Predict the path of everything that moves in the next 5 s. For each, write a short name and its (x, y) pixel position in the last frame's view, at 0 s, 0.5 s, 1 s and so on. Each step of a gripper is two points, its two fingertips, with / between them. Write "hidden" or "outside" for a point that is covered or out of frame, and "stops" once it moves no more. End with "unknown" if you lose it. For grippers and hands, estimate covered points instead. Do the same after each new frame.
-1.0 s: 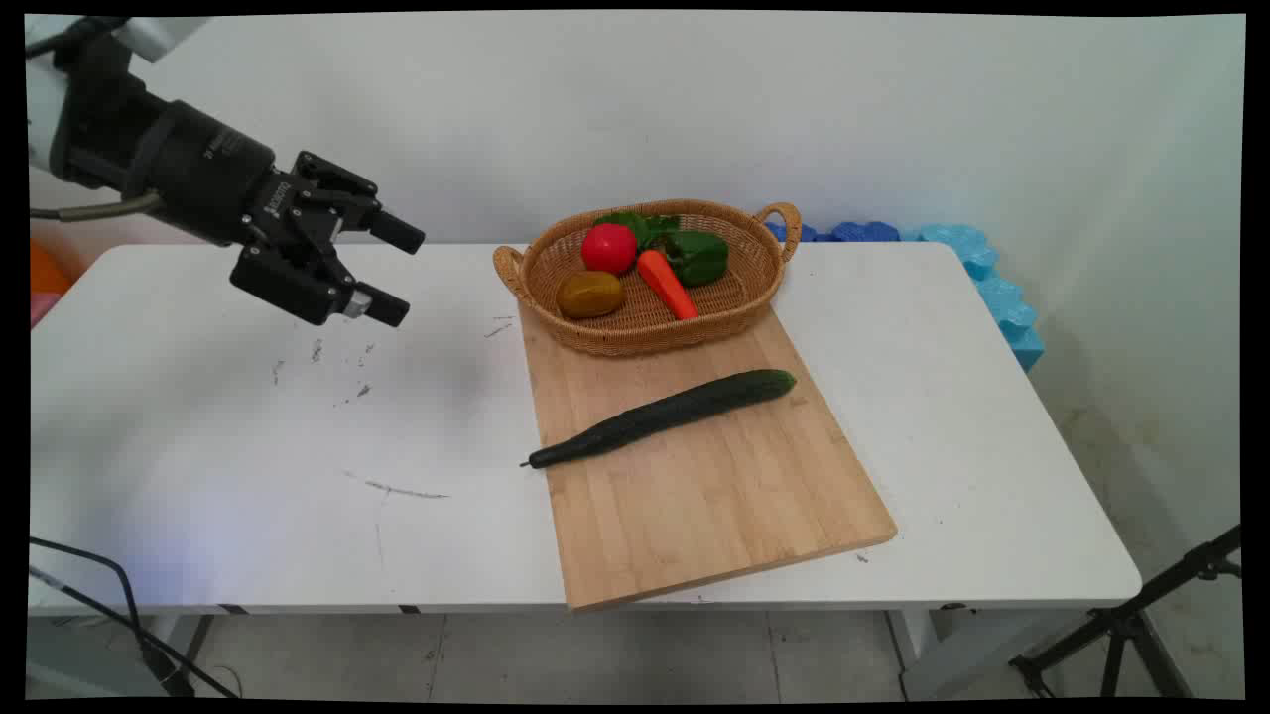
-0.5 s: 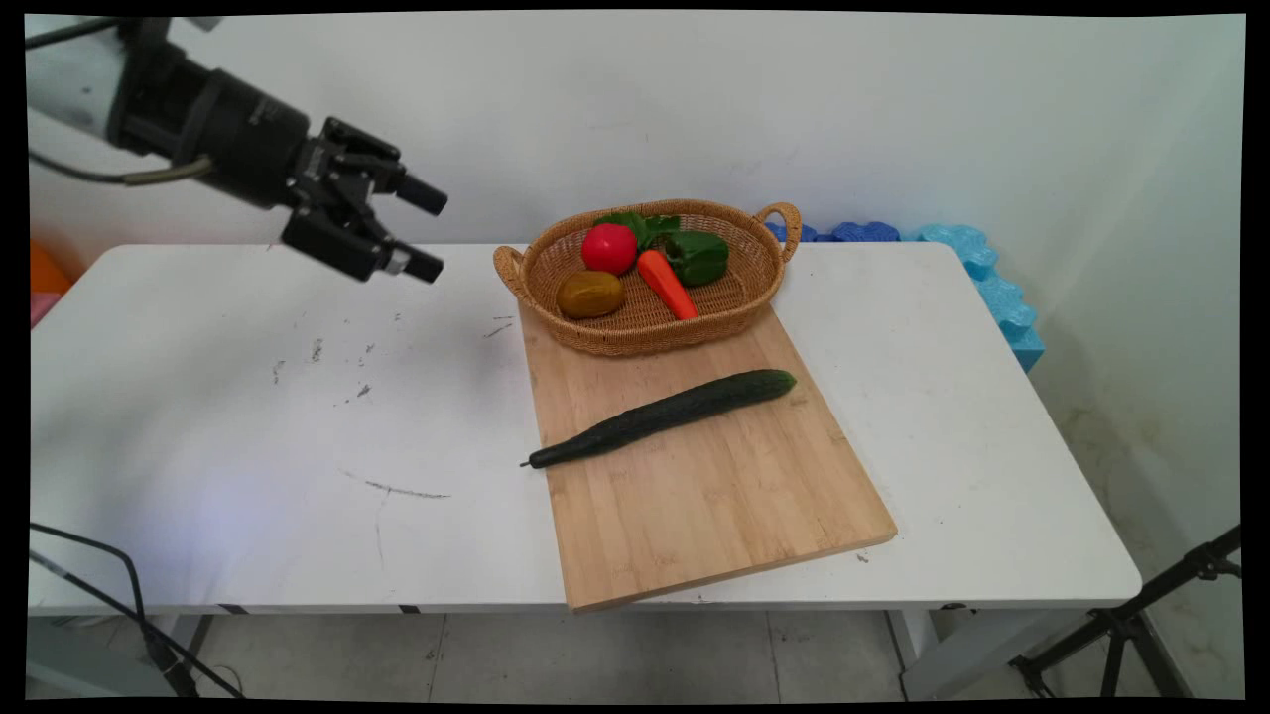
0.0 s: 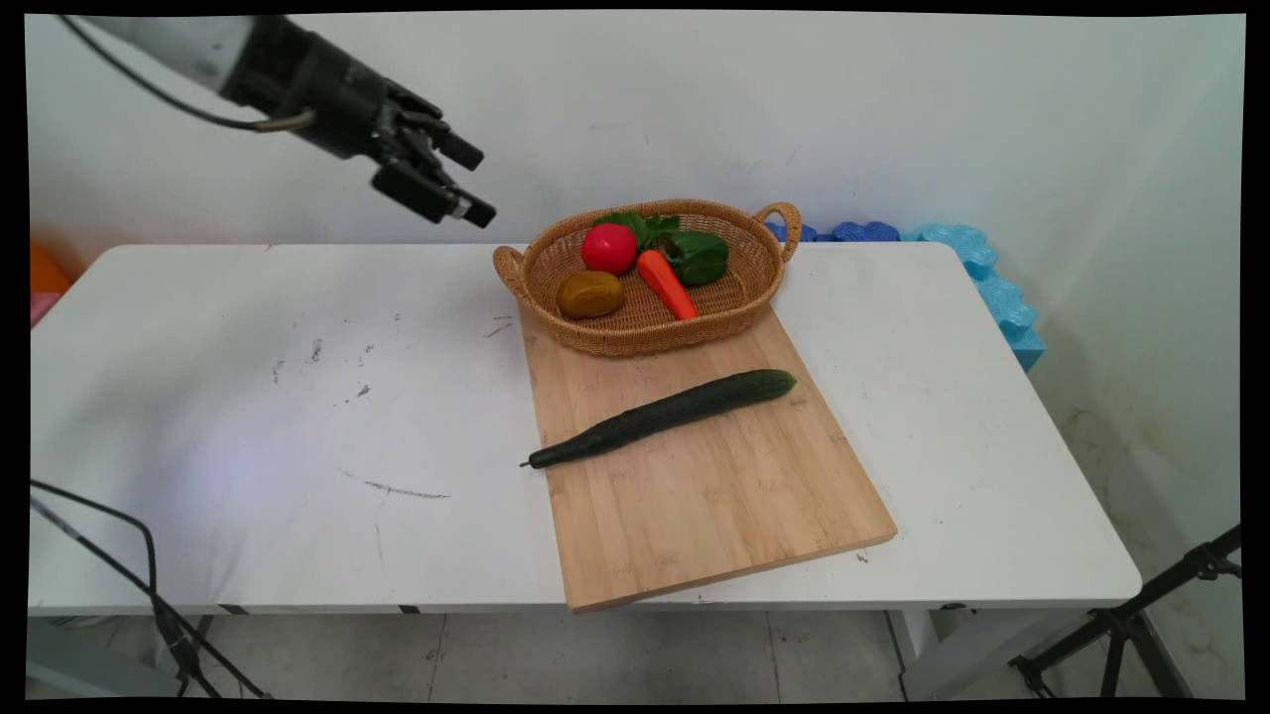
brown kiwi fruit: (589, 296) (589, 296) (589, 296) (590, 294) (591, 291) (593, 287) (588, 258) (589, 198) (637, 192) (684, 265) (716, 348)
black two-finger gripper: (490, 216)/(478, 161) (522, 240)/(511, 197) (554, 264)/(544, 234) (578, 281)/(568, 259) (585, 283)/(575, 263) (592, 286)/(582, 266) (590, 260)/(580, 242) (593, 198)/(583, 186) (641, 192)/(627, 180) (691, 269)/(676, 251) (721, 353)/(706, 330)

